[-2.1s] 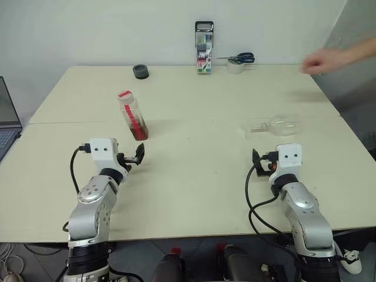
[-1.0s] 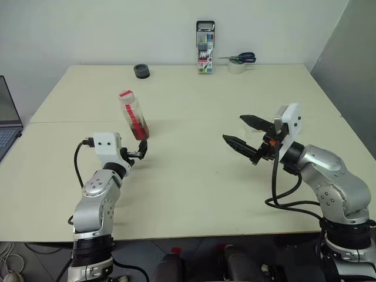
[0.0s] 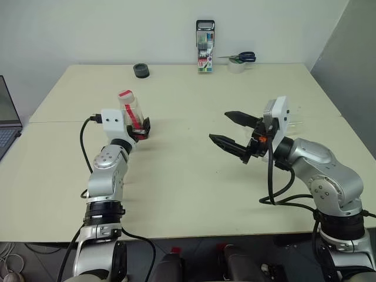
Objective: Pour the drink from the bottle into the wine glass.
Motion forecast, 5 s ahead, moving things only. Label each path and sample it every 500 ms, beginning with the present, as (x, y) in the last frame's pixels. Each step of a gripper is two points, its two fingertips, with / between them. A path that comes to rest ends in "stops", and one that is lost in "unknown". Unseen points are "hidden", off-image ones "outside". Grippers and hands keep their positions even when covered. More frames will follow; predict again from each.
clear drink bottle with red stripe: (133, 116) (133, 116) (134, 116) (135, 116) (142, 118) (173, 122) (204, 126) (206, 127) (206, 129) (206, 130) (210, 127)
white bottle cap with red stripe: (125, 96) (125, 96) (126, 97) (128, 97) (136, 98) (170, 100) (205, 103) (207, 103) (207, 104) (207, 106) (210, 102)
left gripper: (121, 117)/(148, 118) (120, 105)/(146, 105) (121, 104)/(146, 104) (122, 104)/(144, 104) (130, 105)/(149, 106) (172, 109)/(183, 115) (213, 114)/(217, 125) (217, 114)/(221, 125) (218, 116)/(222, 127) (219, 118)/(223, 130) (221, 116)/(225, 127)
right gripper: (209, 135)/(224, 113) (209, 134)/(224, 113) (209, 134)/(225, 113) (210, 132)/(226, 111) (210, 127)/(229, 108) (199, 117)/(219, 99) (188, 106)/(209, 90) (197, 100)/(208, 91) (207, 104)/(220, 90) (218, 109)/(231, 89) (193, 105)/(216, 89)

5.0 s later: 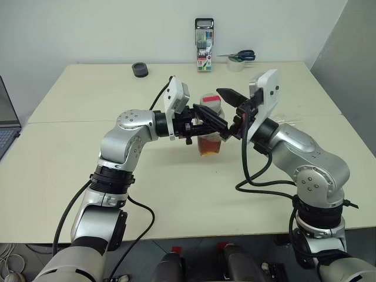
clear drink bottle with red stripe: (210, 127) (208, 128) (205, 136) (211, 137) (211, 134) (211, 134) (210, 133) stops
white bottle cap with red stripe: (210, 102) (209, 102) (205, 109) (212, 110) (212, 107) (212, 108) (211, 108) (211, 107) stops
left gripper: (221, 116)/(225, 127) (219, 116)/(224, 127) (218, 125)/(222, 137) (223, 126)/(227, 138) (223, 122)/(227, 133) stops
right gripper: (193, 105)/(216, 89) (197, 103)/(207, 93) (195, 116)/(194, 100) (196, 115)/(206, 95) (197, 108)/(220, 88) (205, 108)/(227, 87) (219, 105)/(240, 86) (207, 106)/(228, 86) (198, 107)/(219, 87) (204, 112)/(225, 91) (199, 116)/(217, 94)

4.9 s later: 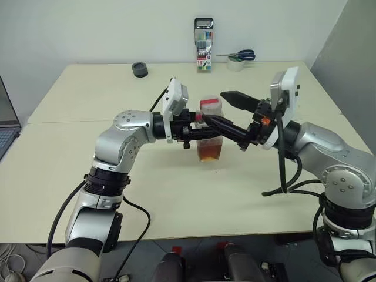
clear drink bottle with red stripe: (210, 131) (210, 131) (211, 131) (212, 131) (212, 132) (196, 128) (157, 119) (118, 110) (117, 117) (117, 117) (122, 116)
white bottle cap with red stripe: (211, 105) (211, 104) (221, 96) (263, 98) (268, 162) stops
left gripper: (223, 119)/(227, 130) (223, 119)/(227, 130) (223, 119)/(228, 131) (224, 120)/(229, 131) (224, 121)/(229, 132) (204, 117)/(212, 126) (155, 107)/(168, 111) (105, 97)/(124, 96) (102, 105)/(125, 104) (101, 129)/(128, 129) (147, 146)/(163, 163)
right gripper: (201, 115)/(220, 94) (192, 114)/(209, 95) (208, 97)/(218, 87) (251, 98)/(261, 92) (259, 159)/(276, 156) (246, 154)/(269, 147) (224, 144)/(241, 129) (201, 135)/(214, 111) (199, 132)/(213, 108) (200, 138)/(216, 118) (242, 144)/(263, 140)

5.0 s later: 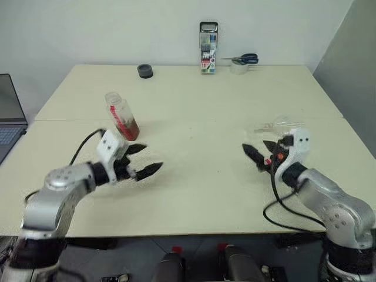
clear drink bottle with red stripe: (122, 116) (112, 119) (110, 120) (110, 120) (110, 120) (111, 120) (112, 119) (112, 119) (112, 119) (113, 119) (115, 118)
clear wine glass: (276, 126) (271, 124) (270, 124) (270, 124) (256, 100) (232, 103) (207, 106) (192, 109) (187, 114) (188, 116) (191, 116)
left gripper: (147, 146)/(163, 163) (182, 124)/(193, 145) (186, 124)/(197, 145) (187, 125)/(197, 146) (187, 126)/(197, 149) (162, 141)/(178, 157) (137, 155)/(158, 166) (120, 164)/(146, 171) (117, 157)/(143, 165) (117, 153)/(143, 161) (109, 147)/(135, 152)
right gripper: (242, 144)/(263, 140) (270, 121)/(285, 126) (248, 110)/(259, 125) (251, 112)/(257, 122) (239, 112)/(245, 114) (219, 115)/(225, 116) (198, 119)/(204, 119) (185, 122)/(192, 121) (183, 126)/(189, 125) (183, 131)/(201, 124) (198, 144)/(215, 131)

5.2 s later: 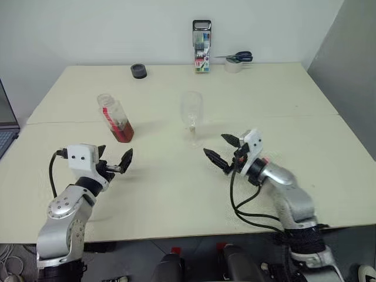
clear drink bottle with red stripe: (116, 118) (117, 118) (118, 117) (119, 117) (125, 109) (150, 77) (161, 78) (163, 80) (163, 78) stops
left gripper: (106, 145)/(132, 148) (102, 131)/(129, 134) (101, 120)/(128, 123) (107, 118)/(130, 121) (115, 109)/(135, 112) (143, 74)/(160, 83) (154, 69)/(167, 85) (150, 66)/(161, 86) (150, 65)/(158, 85) (151, 63)/(158, 83) (152, 61)/(157, 82)
right gripper: (203, 149)/(221, 135) (199, 155)/(215, 135) (198, 159)/(213, 136) (198, 156)/(214, 132) (203, 147)/(221, 125) (209, 123)/(232, 106) (204, 117)/(227, 101) (201, 116)/(223, 99) stops

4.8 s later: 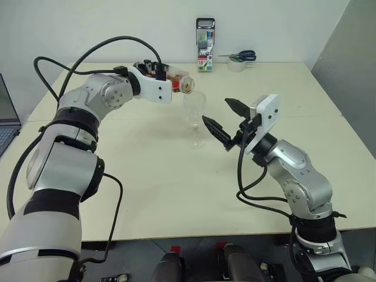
clear drink bottle with red stripe: (163, 76) (164, 74) (165, 72) (166, 68) (167, 66) (167, 65) (168, 65) (156, 77) (119, 96) (120, 110) (121, 116)
left gripper: (152, 62)/(157, 82) (152, 60)/(157, 81) (154, 58)/(157, 78) (156, 53)/(157, 73) (157, 51)/(157, 71) (158, 50)/(158, 69) (158, 50)/(160, 70) (146, 67)/(156, 82) (110, 97)/(128, 99) (110, 112)/(131, 112) (113, 119)/(138, 120)
right gripper: (202, 115)/(225, 99) (203, 115)/(225, 98) (202, 115)/(225, 99) (202, 116)/(225, 99) (202, 117)/(225, 99) (202, 118)/(225, 100) (201, 117)/(224, 98) (198, 124)/(219, 104) (197, 153)/(213, 128) (197, 156)/(213, 131) (200, 153)/(217, 130)

